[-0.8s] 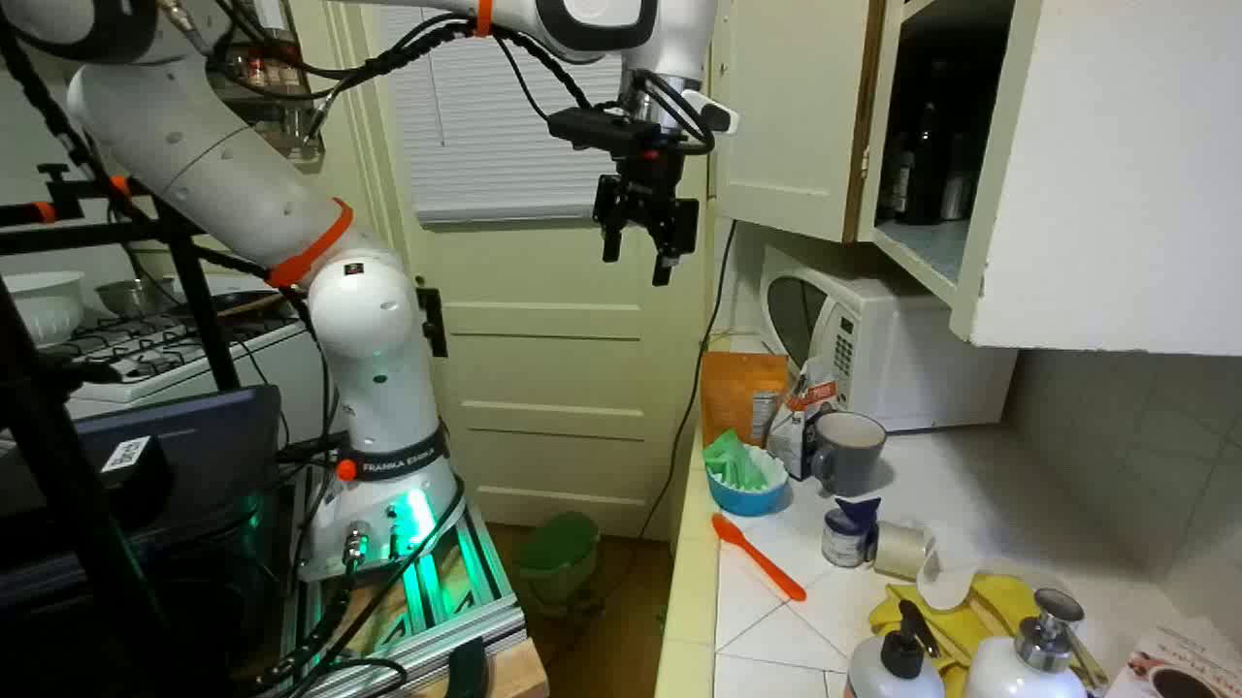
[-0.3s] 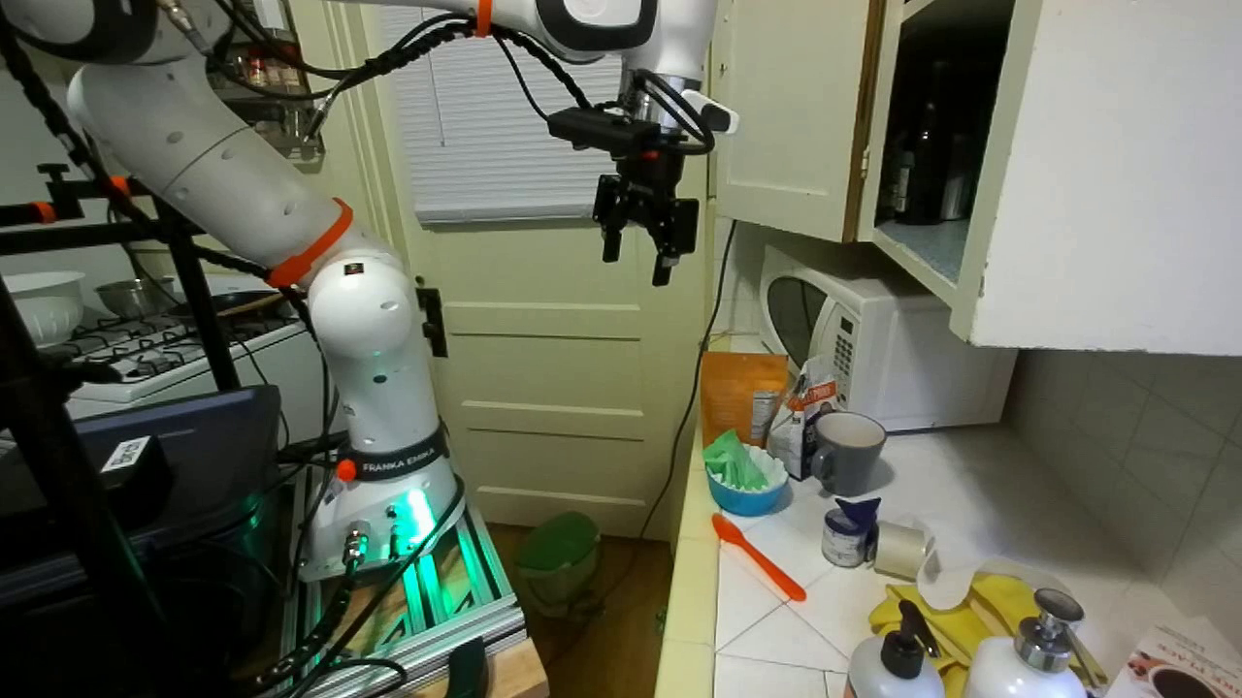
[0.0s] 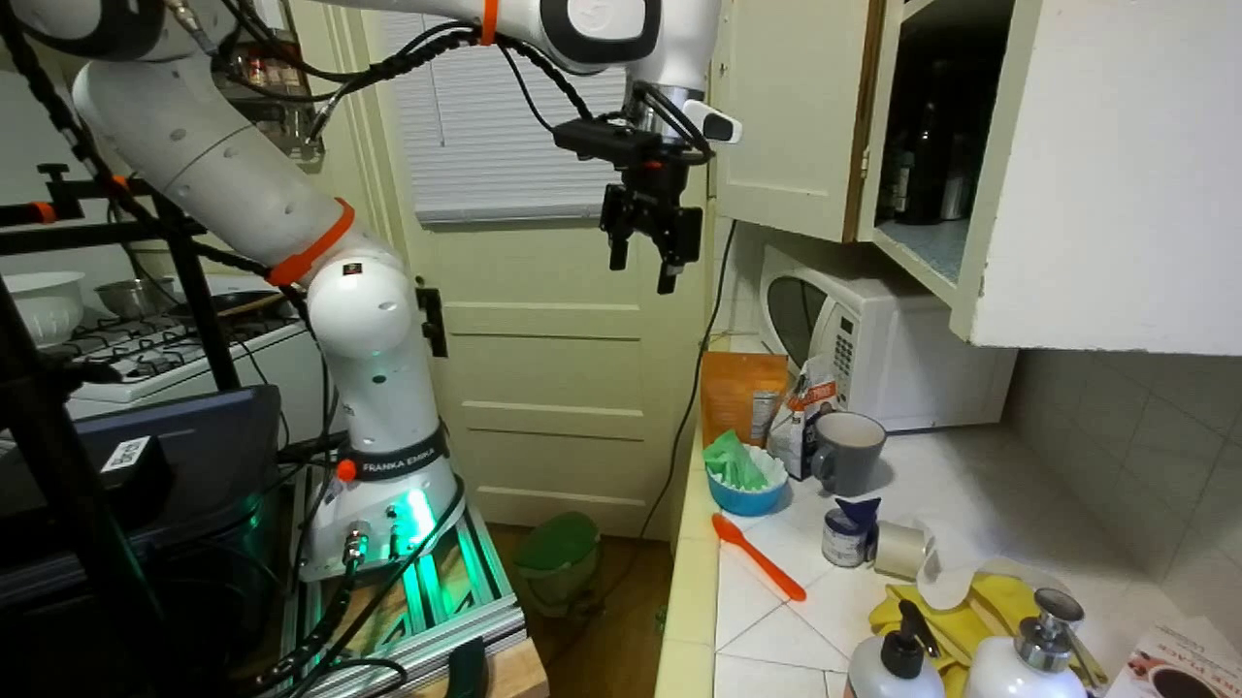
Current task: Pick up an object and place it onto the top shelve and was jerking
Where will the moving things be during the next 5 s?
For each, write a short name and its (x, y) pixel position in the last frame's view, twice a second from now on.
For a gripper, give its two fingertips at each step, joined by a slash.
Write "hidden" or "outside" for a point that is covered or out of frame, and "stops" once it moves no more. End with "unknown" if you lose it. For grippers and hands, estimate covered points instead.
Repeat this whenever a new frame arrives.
blue bowl with green contents: (745, 481) (745, 481) (745, 481) (745, 481) (745, 481) (745, 481) (752, 481) (760, 482) (766, 479) (764, 450) (765, 419)
gripper: (665, 295)/(620, 274) (701, 342)/(655, 323) (725, 396)/(681, 375) (723, 403)/(682, 380) (732, 478)/(709, 442) (762, 510)/(744, 471) (769, 512)/(757, 480) (770, 514)/(767, 505) (779, 499)/(778, 497) (776, 470)/(775, 468) (776, 438)/(775, 436)

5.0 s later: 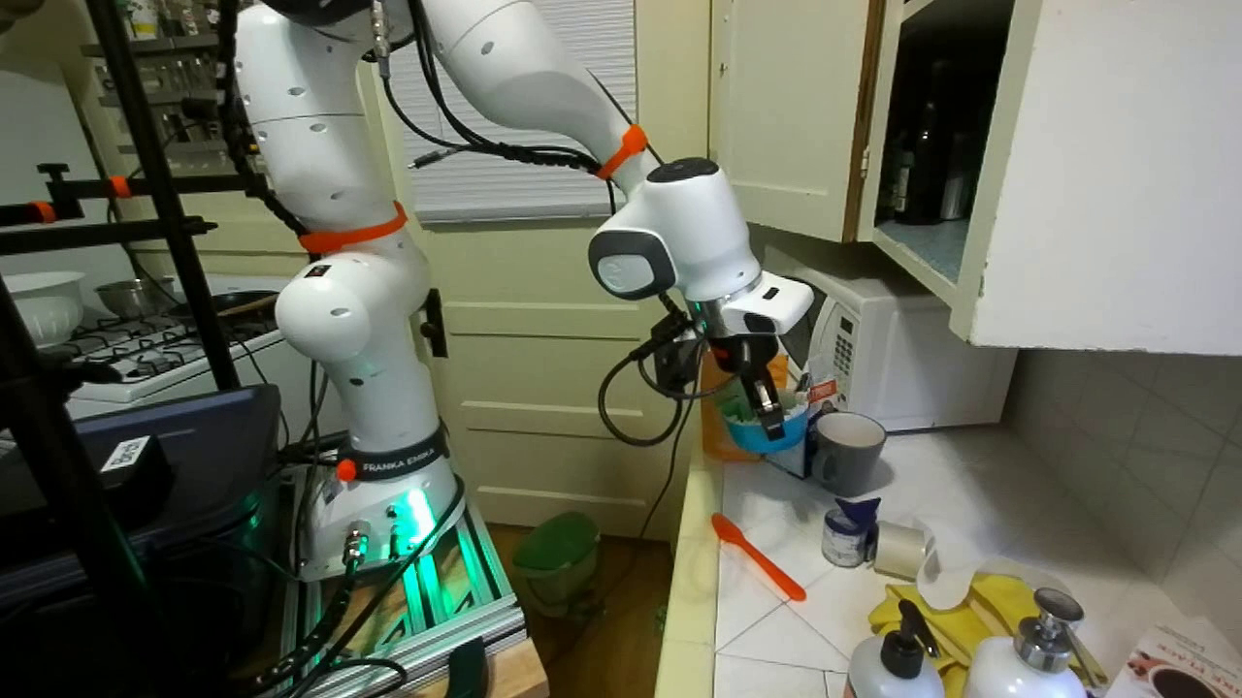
blue bowl with green contents: (765, 419) (782, 369) (791, 344) (814, 318) (842, 276) (875, 245) (906, 232) (928, 231) (942, 231) stops
gripper: (776, 438)/(775, 436) (790, 391)/(789, 389) (811, 361)/(810, 359) (831, 339)/(830, 337) (858, 292)/(856, 290) (896, 258)/(894, 256) (937, 242)/(936, 240) (963, 243)/(961, 239) (978, 253)/(961, 225) (971, 231)/(938, 193) (944, 226)/(901, 197)

